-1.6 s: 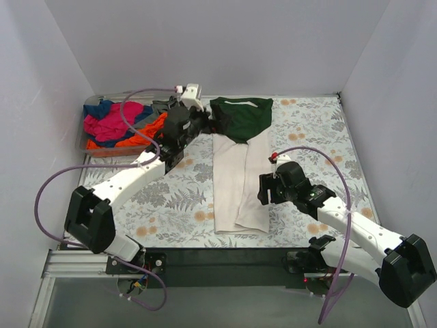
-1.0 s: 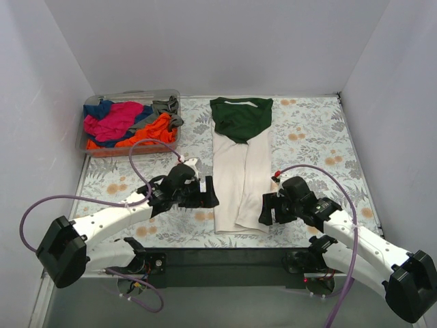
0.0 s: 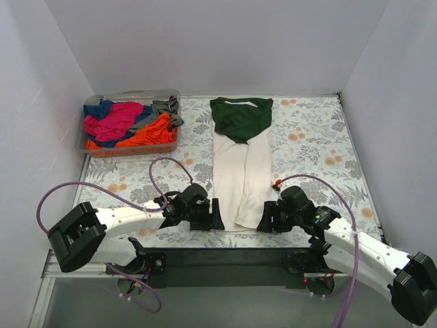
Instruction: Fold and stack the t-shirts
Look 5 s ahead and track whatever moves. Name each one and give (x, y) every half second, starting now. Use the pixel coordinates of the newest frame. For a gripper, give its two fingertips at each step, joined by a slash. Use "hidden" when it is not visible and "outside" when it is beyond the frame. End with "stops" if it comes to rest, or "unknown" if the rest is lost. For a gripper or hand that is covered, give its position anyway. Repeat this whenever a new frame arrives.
white and green printed t-shirt: (242, 165) (242, 165) (242, 164) (242, 156) (242, 147) (242, 140) stops
robot's left gripper: (210, 229)/(224, 228) (217, 233)/(221, 232) (220, 232)/(222, 232) (223, 210)/(226, 210) (228, 175)/(230, 175) (223, 151)/(225, 151) (223, 141)/(225, 141) (218, 139)/(222, 138) (214, 128)/(229, 127) (230, 162)/(240, 161) (231, 164)/(241, 164)
robot's right gripper: (257, 229)/(267, 228) (260, 229)/(265, 229) (262, 227)/(263, 227) (260, 206)/(262, 205) (264, 180)/(265, 179) (264, 153)/(266, 153) (260, 143)/(262, 143) (260, 136)/(267, 136) (259, 124)/(273, 123) (244, 138)/(256, 136) (239, 137)/(250, 136)

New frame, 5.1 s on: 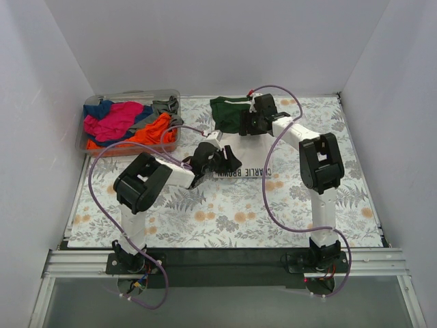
white and green printed t-shirt: (242, 137) (242, 141) (240, 148) (236, 156) stops
robot's left gripper: (231, 165)/(241, 165) (232, 170)/(242, 170) (227, 180)/(237, 180) (216, 186)/(233, 188) (200, 193)/(218, 191) (201, 194)/(215, 192) (210, 195)/(213, 195) (215, 201)/(217, 201) (214, 217)/(216, 217) (220, 182)/(222, 183) (220, 175)/(223, 176)
robot's right gripper: (240, 133)/(251, 132) (253, 139)/(265, 138) (259, 165)/(273, 164) (256, 185)/(269, 184) (253, 188)/(266, 188) (253, 195)/(265, 194) (255, 195)/(258, 195) (258, 202)/(260, 201) (263, 212)/(265, 212) (264, 180)/(266, 180) (266, 177)/(268, 176)

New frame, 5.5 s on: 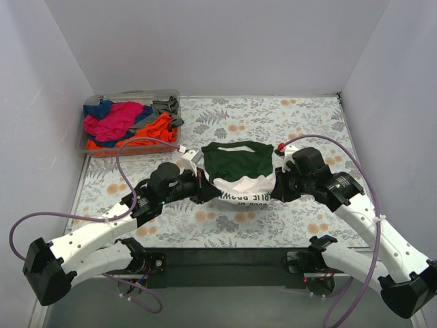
white and green printed t-shirt: (240, 174) (240, 170) (241, 167) (242, 163) (240, 159) (242, 159) stops
robot's left gripper: (220, 191)/(222, 192) (219, 178)/(221, 179) (214, 160)/(215, 160) (214, 152)/(215, 151) (199, 133)/(218, 128) (226, 149)/(244, 148) (226, 154)/(243, 153) (226, 153)/(243, 155) (216, 152)/(235, 154) (210, 163)/(230, 164) (211, 160)/(229, 161)
robot's right gripper: (271, 194)/(273, 193) (269, 172)/(270, 172) (261, 145)/(263, 145) (258, 139)/(260, 139) (253, 125)/(275, 121) (245, 155)/(265, 152) (245, 172)/(263, 170) (250, 164)/(272, 162) (266, 157)/(286, 159) (268, 156)/(283, 159) (262, 154)/(274, 156)

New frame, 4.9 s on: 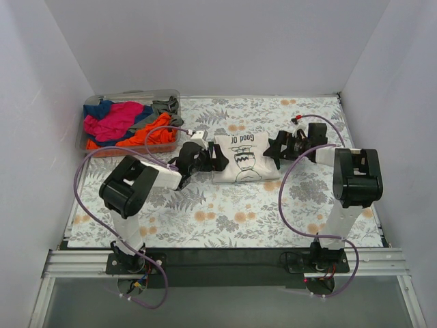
white and green printed t-shirt: (244, 158) (242, 157) (255, 146) (268, 136) (283, 129) (301, 125) (319, 121) stops
robot's left gripper: (210, 160)/(229, 161) (214, 159)/(232, 160) (216, 159)/(233, 159) (211, 163)/(229, 164) (210, 164)/(228, 165) (209, 164)/(227, 165) (209, 164)/(227, 165) (210, 164)/(227, 165) (210, 164)/(228, 165) (202, 165)/(221, 165) (182, 143)/(204, 139)
robot's right gripper: (263, 154)/(276, 156) (246, 157)/(257, 156) (238, 158)/(243, 158) (258, 142)/(260, 142) (296, 130)/(298, 129) (321, 123)/(323, 122) (326, 121)/(331, 119) (318, 118)/(340, 112) (320, 124)/(344, 121) (325, 118)/(351, 120) (301, 128)/(328, 132)

